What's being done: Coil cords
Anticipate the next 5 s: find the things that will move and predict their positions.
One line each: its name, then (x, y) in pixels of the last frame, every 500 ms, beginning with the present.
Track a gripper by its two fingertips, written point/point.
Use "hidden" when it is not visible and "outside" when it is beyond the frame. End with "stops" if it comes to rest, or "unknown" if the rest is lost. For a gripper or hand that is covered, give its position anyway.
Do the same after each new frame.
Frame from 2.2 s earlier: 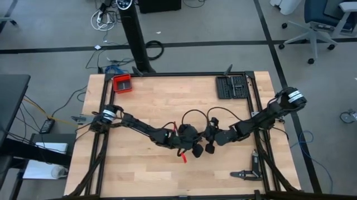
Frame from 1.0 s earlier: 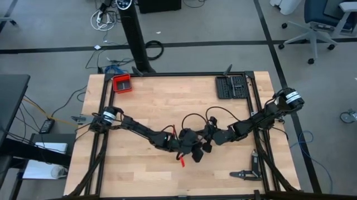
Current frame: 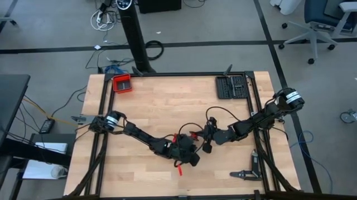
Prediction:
robot's left gripper: (196, 145)/(197, 147) (194, 158)/(195, 160) (190, 156)/(191, 158) (182, 150)/(184, 152) (180, 149)/(181, 151) (182, 147)/(182, 150) (183, 146)/(184, 149) (183, 145)/(185, 150) (183, 145)/(184, 149) (181, 144)/(181, 144) (191, 137)/(191, 137)

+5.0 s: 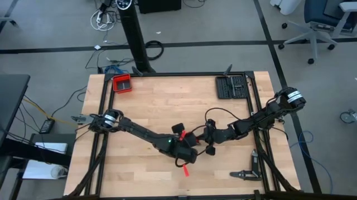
red wire spool: (195, 141) hidden hidden hidden hidden hidden hidden hidden hidden hidden (205, 151)
robot's left gripper: (191, 137)/(191, 137) (198, 140)/(198, 140) (198, 141)/(198, 142) (197, 141)/(198, 142) (197, 141)/(198, 142) (197, 141)/(198, 142) (197, 141)/(198, 142) (197, 141)/(198, 142) (197, 140)/(198, 141) (198, 139)/(198, 140) (201, 141)/(201, 142)
robot's right gripper: (199, 138)/(199, 138) (199, 138)/(199, 138) (199, 140)/(199, 139) (200, 141)/(200, 138) (204, 142)/(204, 138) (203, 145)/(203, 140) (200, 145)/(200, 141) (198, 145)/(198, 141) (198, 142)/(198, 142) (200, 142)/(200, 141) (204, 144)/(204, 144)

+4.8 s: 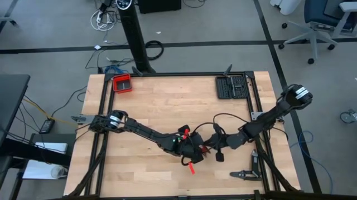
red wire spool: (204, 150) (206, 153) (209, 156) (211, 159) stops
robot's left gripper: (198, 139)/(199, 140) (201, 142)/(201, 143) (202, 144)/(202, 145) (204, 151)/(204, 152) (212, 146)/(212, 147) (212, 149)/(212, 150) (215, 148)/(214, 153) (214, 152)/(213, 157) (213, 155)/(212, 159) stops
robot's right gripper: (202, 144)/(202, 144) (208, 147)/(208, 147) (213, 152)/(213, 152) (215, 156)/(215, 156) (216, 159)/(216, 159) (217, 161)/(217, 161) (217, 161)/(217, 161) (217, 161)/(217, 161) (217, 161)/(217, 161) stops

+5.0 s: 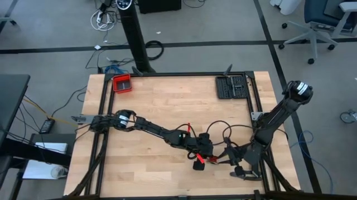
red wire spool: (213, 160) (213, 160) (213, 160) (212, 160) (212, 158) (214, 155) (217, 152) (221, 150) (220, 152) (220, 153) (218, 154)
robot's left gripper: (211, 156)/(211, 156) (212, 156)/(211, 156) (211, 156)/(211, 156) (209, 156)/(209, 156) (208, 154)/(208, 155) (208, 154)/(208, 154) (214, 148)/(214, 148) (218, 145)/(218, 145) (217, 149)/(217, 149) stops
robot's right gripper: (219, 163)/(218, 159) (215, 164)/(214, 161) (217, 160)/(217, 160) (222, 160)/(222, 160) (228, 162)/(228, 162) (229, 161)/(229, 161) (224, 155)/(224, 155) (219, 152)/(219, 152) (221, 157)/(220, 155) (228, 155)/(228, 153) (230, 154)/(229, 152)

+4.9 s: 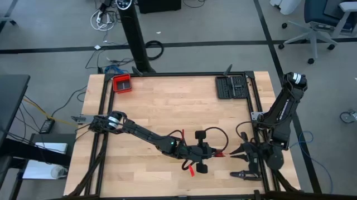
red wire spool: (219, 154) (217, 154) (210, 153) (208, 153) (209, 155) (210, 155) (210, 154) stops
robot's left gripper: (216, 150)/(216, 150) (214, 151)/(214, 151) (208, 149)/(208, 149) (204, 150)/(204, 150) (206, 152)/(206, 152) (208, 152)/(208, 152) (205, 149)/(206, 152) (201, 157)/(201, 162) (198, 156)/(198, 161) (196, 155)/(196, 155) (193, 145)/(193, 145)
robot's right gripper: (231, 157)/(230, 155) (230, 152)/(229, 151) (226, 145)/(226, 145) (220, 153)/(220, 152) (213, 153)/(213, 151) (210, 152)/(210, 150) stops

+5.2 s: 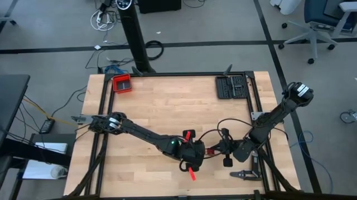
red wire spool: (210, 152) (207, 146) (205, 140) (204, 136) (205, 135) (204, 138) (206, 144) (207, 151) stops
robot's left gripper: (199, 148)/(199, 148) (210, 149)/(210, 149) (211, 144)/(211, 144) (208, 144)/(208, 144) (204, 140)/(204, 140) (200, 136)/(200, 136) (200, 144)/(200, 145) (200, 146)/(200, 147) (201, 151)/(201, 151) (204, 151)/(204, 152) (204, 149)/(205, 152)
robot's right gripper: (212, 149)/(212, 149) (209, 141)/(209, 141) (206, 134)/(206, 134) (208, 133)/(208, 133) (210, 134)/(210, 134) (210, 137)/(210, 137) (210, 144)/(210, 144) (212, 150)/(212, 150) stops

